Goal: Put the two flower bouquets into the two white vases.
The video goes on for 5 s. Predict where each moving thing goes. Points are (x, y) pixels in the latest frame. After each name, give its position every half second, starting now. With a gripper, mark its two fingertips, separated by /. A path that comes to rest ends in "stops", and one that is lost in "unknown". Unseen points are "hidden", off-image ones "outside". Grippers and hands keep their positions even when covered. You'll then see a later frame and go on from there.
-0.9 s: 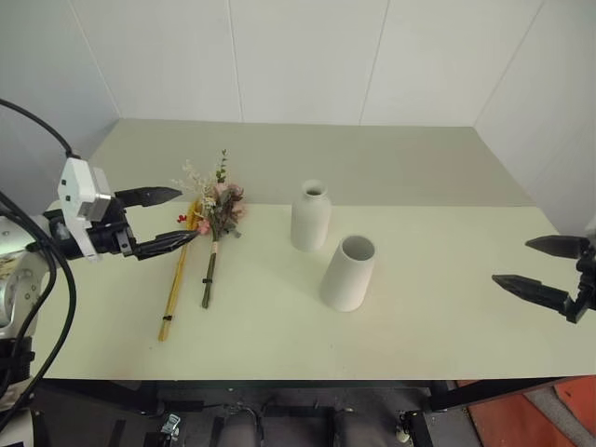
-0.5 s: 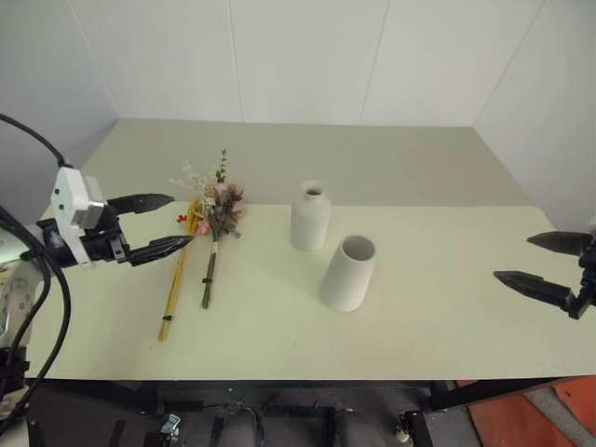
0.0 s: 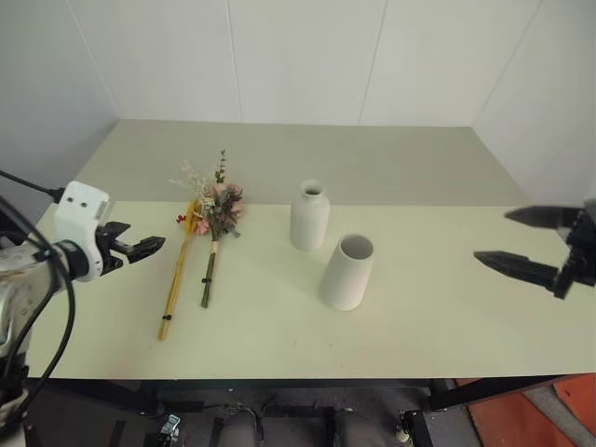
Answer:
yellow wheat bouquet: (183, 258) (183, 258) (181, 257) (165, 242) (179, 85) (236, 60) (275, 64) (292, 86) (338, 101) (338, 114) (339, 127)
pink rose bouquet: (217, 222) (217, 222) (217, 222) (223, 222) (230, 220) stops
left gripper: (130, 225)/(166, 239) (158, 247)/(189, 259) (177, 260)/(188, 264) (158, 246)/(165, 248) (179, 92)/(186, 95) (242, 65)/(247, 66) (284, 77)/(288, 77) (298, 95)/(303, 96) (335, 118)/(341, 121) (292, 163)/(306, 167) (249, 207)/(270, 212)
right gripper: (504, 215)/(473, 253) (468, 225)/(444, 268) (460, 229)/(439, 273) (466, 230)/(442, 273) (473, 234)/(447, 276) (482, 244)/(451, 286) (491, 250)/(456, 290) (494, 251)/(457, 291) (496, 250)/(460, 290) (498, 247)/(463, 287) (500, 245)/(465, 284)

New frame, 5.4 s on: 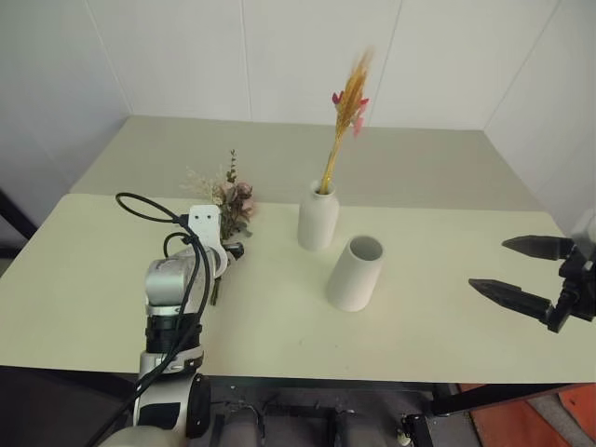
pink rose bouquet: (228, 221) (221, 172) (248, 73) (322, 51) (385, 82) (410, 99) (426, 119) (398, 142) (369, 166) (346, 184) (346, 184)
left gripper: (214, 242)/(242, 249) (222, 190)/(231, 193) (259, 83)/(267, 86) (337, 70)/(342, 73) (399, 116)/(404, 119) (417, 137)/(422, 140) (426, 157)/(431, 160) (377, 166)/(385, 180) (328, 175)/(339, 201) (276, 186)/(289, 223) (191, 171)/(202, 222)
right gripper: (502, 243)/(468, 281) (506, 248)/(471, 285) (539, 263)/(501, 300) (568, 281)/(525, 318) (583, 287)/(534, 324) (584, 289)/(535, 325) (582, 288)/(533, 324) (579, 283)/(531, 320) (577, 279)/(530, 315) (569, 274)/(524, 310) (573, 264)/(531, 302)

